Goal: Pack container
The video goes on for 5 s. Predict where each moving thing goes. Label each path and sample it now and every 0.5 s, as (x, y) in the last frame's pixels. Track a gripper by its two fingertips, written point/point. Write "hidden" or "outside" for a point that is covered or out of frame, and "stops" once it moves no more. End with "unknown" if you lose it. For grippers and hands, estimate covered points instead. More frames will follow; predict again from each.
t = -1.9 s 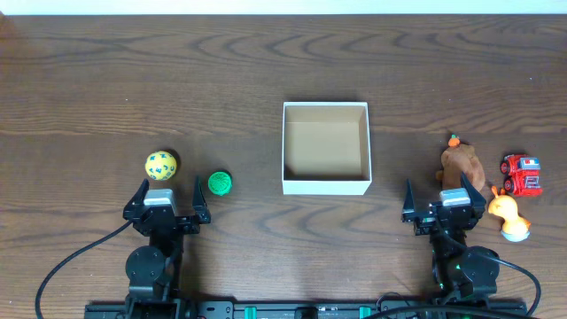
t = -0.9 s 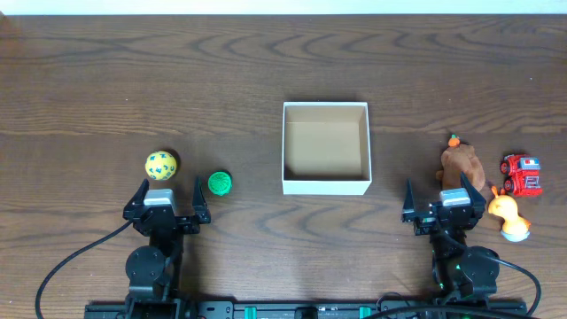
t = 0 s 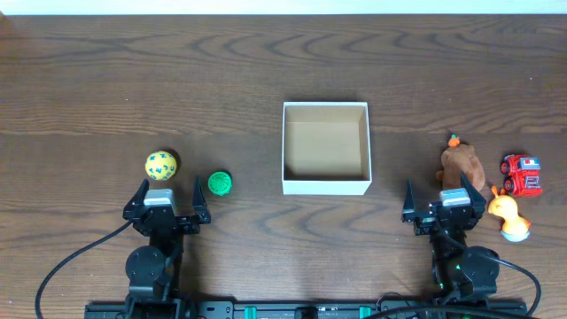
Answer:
robot's left gripper: (147, 181)/(195, 178) (147, 181)/(195, 178) (144, 181)/(190, 173) (118, 158)/(171, 145) (119, 156)/(172, 143) stops
robot's right gripper: (408, 180)/(459, 174) (408, 179)/(459, 174) (415, 174)/(465, 173) (463, 129)/(519, 135) (502, 130)/(554, 139) (524, 137)/outside (519, 155)/(565, 161) (516, 163)/(555, 170) (518, 162)/(551, 168) (512, 167)/(544, 174) (515, 166)/(543, 172)

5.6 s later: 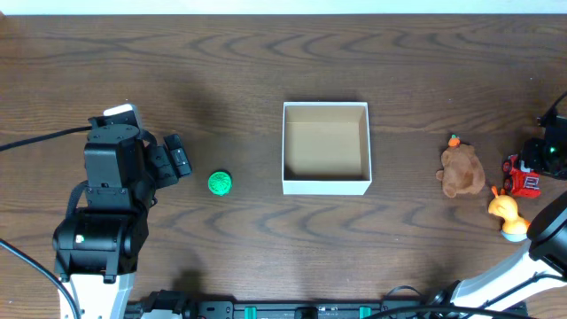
red toy fire truck: (522, 175) (525, 167) (528, 159) (515, 146) (400, 101) (347, 124) (341, 139) stops
brown capybara plush: (461, 168) (461, 168) (461, 168) (461, 168) (461, 168) (461, 168) (461, 168) (461, 168) (461, 168) (460, 169) (452, 160)
robot's right gripper: (518, 166)/(541, 171) (519, 164)/(539, 169) (521, 164)/(539, 168) (533, 128)/(553, 133) (399, 74)/(418, 75) (334, 115)/(351, 117) (339, 131)/(355, 133) (324, 105)/(359, 104) (470, 99)/(522, 107) (451, 159)/(477, 161) (461, 155)/(462, 155)

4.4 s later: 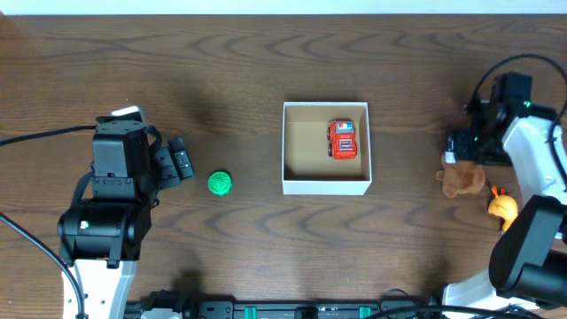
brown capybara plush: (461, 168) (458, 172) (412, 83) (357, 111) (313, 133) stops
yellow toy duck: (509, 214) (509, 214) (509, 214) (509, 214) (509, 214) (509, 214) (509, 214) (509, 215) (506, 215) (496, 180) (407, 134)
robot's right gripper: (448, 155)/(483, 158) (461, 162)/(462, 162) (411, 80)/(412, 80) (321, 116)/(322, 116) (314, 124)/(315, 124) (308, 122)/(334, 121) (470, 86)/(520, 110) (507, 172)/(550, 201) (493, 198)/(516, 215) (500, 198)/(500, 198) (410, 97)/(410, 97)

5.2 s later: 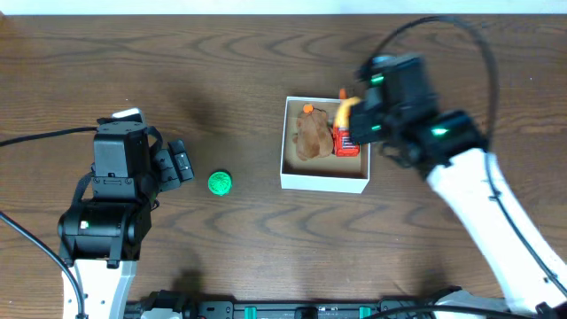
yellow toy duck: (351, 115) (344, 140) (337, 165) (332, 166) stops
yellow ball with blue marks: hidden hidden hidden hidden (160, 166) (160, 166) (159, 166) (173, 145) (255, 107) (308, 145) (299, 166)
robot's left gripper: (124, 162)/(176, 149) (124, 162)/(176, 149) (124, 162)/(176, 149) (124, 162)/(176, 149) (108, 162)/(155, 141) (140, 178)/(177, 160) (152, 176)/(173, 166) (154, 148)/(173, 141) (265, 112)/(284, 118) (297, 145)/(321, 155) (266, 120)/(305, 134)
robot's right gripper: (351, 114)/(351, 114) (333, 152)/(333, 152) (324, 153)/(346, 151) (403, 79)/(448, 95) (462, 143)/(499, 171) (456, 145)/(493, 173) stops

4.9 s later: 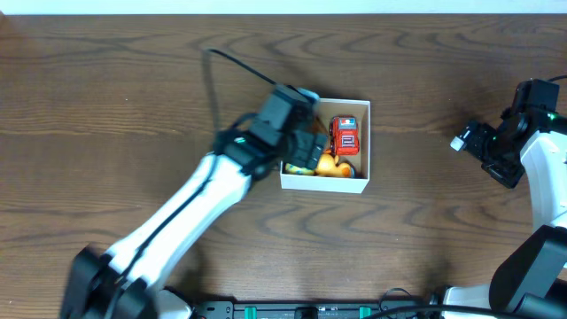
round green toy: hidden (220, 183) (220, 183) (220, 183) (218, 184) (215, 187) (236, 166) (282, 142) (315, 167) stops
robot's left gripper: (284, 127)/(321, 142) (157, 147)/(203, 135) (187, 180)/(226, 167) (195, 188)/(232, 176) (198, 189)/(229, 178) (204, 188)/(223, 181) (211, 161)/(231, 155) (297, 136)/(319, 143) (288, 135)/(319, 146) (214, 100)/(257, 101) (130, 106)/(180, 93)
robot's right gripper: (456, 146)/(493, 173) (456, 146)/(493, 173) (455, 146)/(493, 173) (455, 146)/(493, 173) (455, 146)/(493, 173) (455, 146)/(493, 173) (455, 146)/(493, 173) (455, 146)/(493, 173) (455, 146)/(493, 173) (431, 124)/(474, 141) (409, 93)/(456, 100)

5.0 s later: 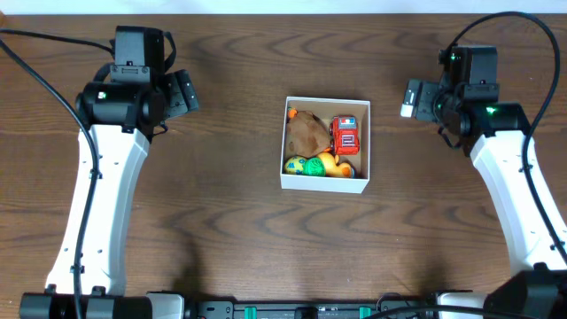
robot's left gripper: (130, 106)/(180, 93) (112, 153)/(169, 140) (128, 202)/(182, 196) (159, 193)/(209, 195) (160, 192)/(210, 195) (160, 192)/(210, 195) (160, 192)/(210, 195) (160, 192)/(210, 195) (160, 192)/(210, 195) (152, 210)/(202, 211) (143, 198)/(191, 193)
robot's right gripper: (409, 93)/(456, 100) (448, 123)/(504, 137) (452, 190)/(500, 213) (457, 192)/(505, 217) (456, 194)/(504, 219) (445, 176)/(494, 191) (430, 168)/(485, 170) (410, 178)/(460, 176) stops

